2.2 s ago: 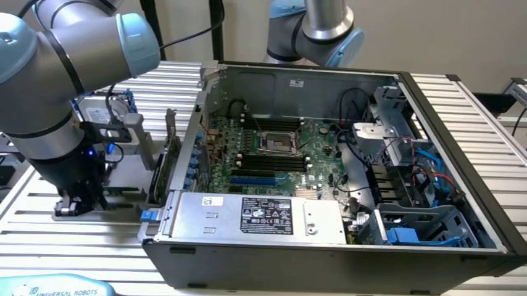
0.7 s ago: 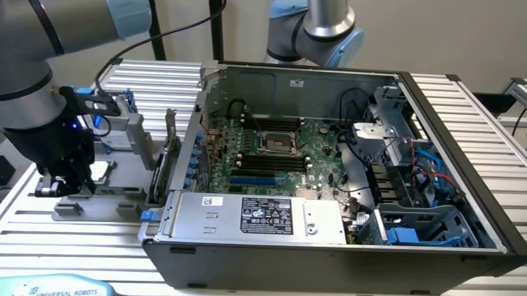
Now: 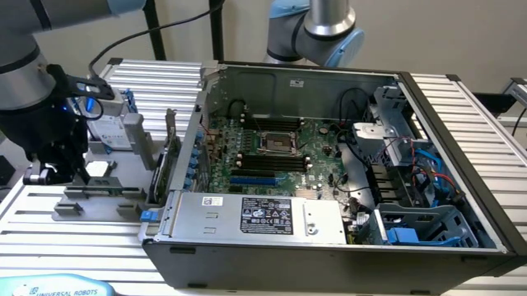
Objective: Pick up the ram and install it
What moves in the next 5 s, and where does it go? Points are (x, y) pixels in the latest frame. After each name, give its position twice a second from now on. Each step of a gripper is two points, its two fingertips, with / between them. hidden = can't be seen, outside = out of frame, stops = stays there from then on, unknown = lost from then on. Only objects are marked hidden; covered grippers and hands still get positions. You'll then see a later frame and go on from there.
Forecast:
green RAM stick: (79, 182) (74, 171) (71, 160) (69, 150) (71, 141) (78, 134) (89, 127) (100, 122) (113, 120) (127, 117) (140, 114)
gripper: (82, 180)/(81, 182) (78, 171)/(77, 173) (75, 161)/(74, 163) (74, 150)/(73, 152) (78, 141)/(77, 143) (86, 134)/(85, 136) (96, 127)/(95, 129) (108, 121)/(107, 123) (120, 116)/(119, 118) (133, 114)/(133, 115) (147, 112)/(147, 114)

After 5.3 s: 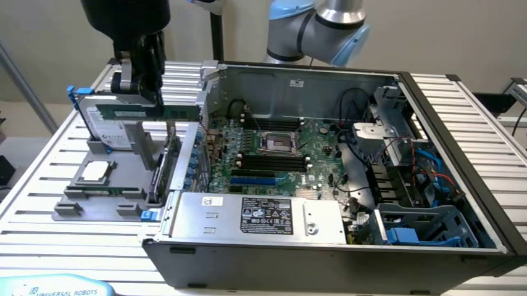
green RAM stick: (148, 113) (162, 111) (176, 110) (191, 109) (205, 106) (220, 104) (234, 102) (243, 99) (251, 96) (259, 93) (263, 91)
gripper: (156, 112)/(155, 113) (170, 111)/(169, 112) (183, 109)/(183, 111) (197, 108)/(197, 110) (211, 106)/(211, 108) (225, 104)/(225, 105) (239, 101)/(239, 103) (251, 99)/(251, 101) (259, 96)/(259, 98) (264, 93)/(264, 94) (267, 90)/(267, 91)

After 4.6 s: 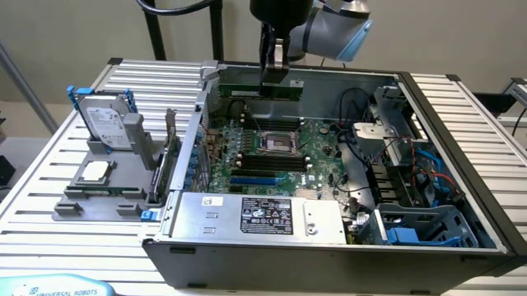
green RAM stick: (260, 92) (263, 90) (269, 94) (273, 97) (275, 99) (278, 99) (278, 99) (278, 100) (278, 102) (278, 104) (278, 107)
gripper: (265, 92)/(265, 94) (268, 90)/(268, 91) (273, 93)/(273, 94) (277, 97)/(277, 98) (280, 99)/(280, 100) (282, 100)/(282, 101) (282, 100)/(282, 101) (282, 100)/(282, 101) (282, 100)/(282, 101) (283, 101)/(283, 103) (282, 106)/(282, 108)

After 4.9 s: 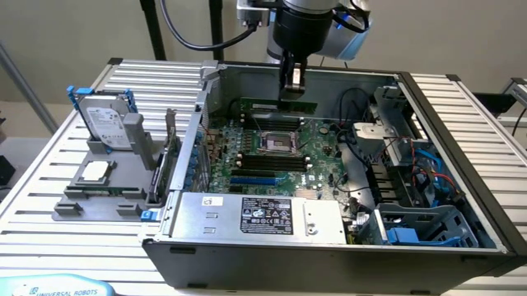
green RAM stick: (278, 106) (277, 111) (276, 116) (276, 120) (276, 125) (277, 129) (277, 134) (276, 138) (276, 141) (276, 145) (276, 148)
gripper: (282, 105)/(283, 107) (281, 110)/(281, 111) (280, 114)/(281, 116) (280, 119)/(280, 120) (280, 123)/(280, 125) (280, 128)/(280, 130) (280, 133)/(281, 134) (280, 137)/(280, 138) (280, 140)/(280, 142) (280, 144)/(280, 145) (280, 147)/(280, 149)

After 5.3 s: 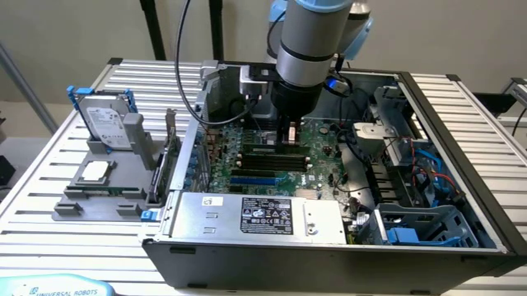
gripper: (280, 149)/(280, 150) (279, 152)/(279, 153) (279, 155)/(279, 156) (279, 158)/(279, 159) stops

